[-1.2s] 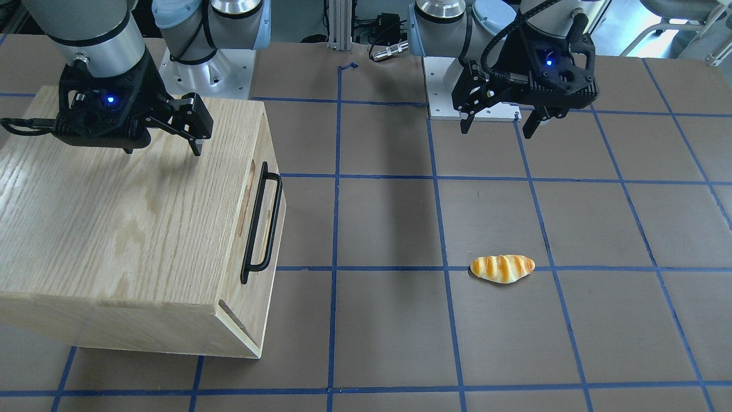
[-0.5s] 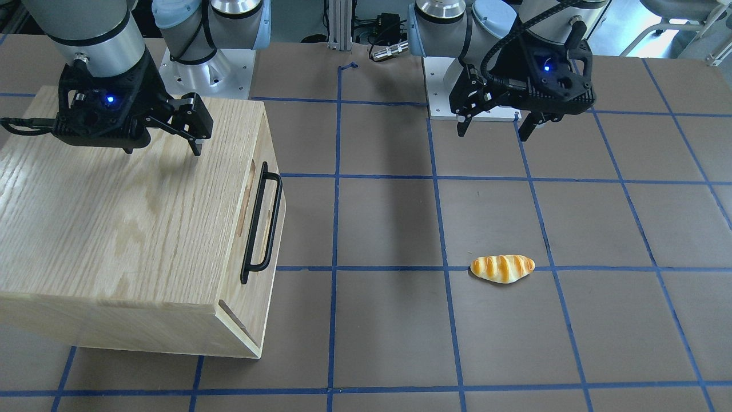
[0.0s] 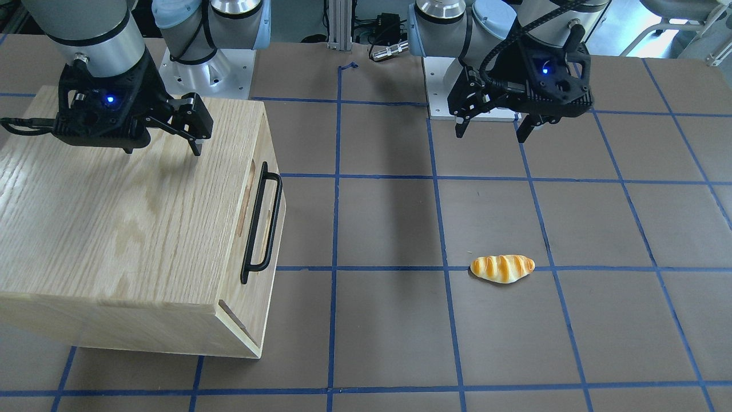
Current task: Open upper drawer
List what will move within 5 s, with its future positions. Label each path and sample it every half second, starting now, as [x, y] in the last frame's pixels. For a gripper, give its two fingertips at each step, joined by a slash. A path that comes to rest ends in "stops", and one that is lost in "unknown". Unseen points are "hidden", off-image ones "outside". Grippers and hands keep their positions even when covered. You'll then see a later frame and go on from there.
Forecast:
wooden upper drawer with black handle: [153, 227] [153, 227] [153, 227] [153, 227] [153, 227] [153, 227] [153, 227] [158, 227] [170, 227] [195, 227] [220, 227]
robot's left gripper: [518, 134]/[461, 132] [519, 142]/[461, 141] [479, 182]/[425, 184] [382, 210]/[332, 215] [334, 216]/[284, 219] [323, 216]/[273, 217] [322, 217]/[273, 218] [325, 218]/[276, 217] [340, 217]/[291, 214] [366, 217]/[317, 213] [395, 214]/[345, 210]

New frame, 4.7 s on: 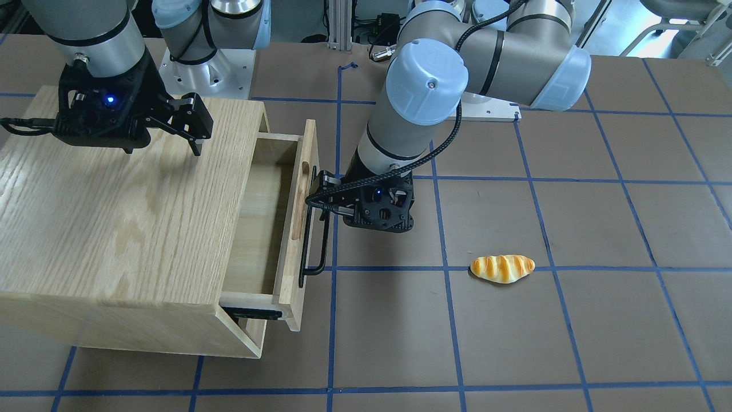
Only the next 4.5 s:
wooden upper drawer with black handle: [206, 227] [233, 227] [259, 228] [272, 228] stops
robot's left gripper: [378, 215]/[328, 211] [406, 215]/[357, 211] [428, 212]/[379, 208] [452, 209]/[403, 205] [482, 200]/[431, 198] [554, 162]/[496, 165] [568, 139]/[507, 144] stops

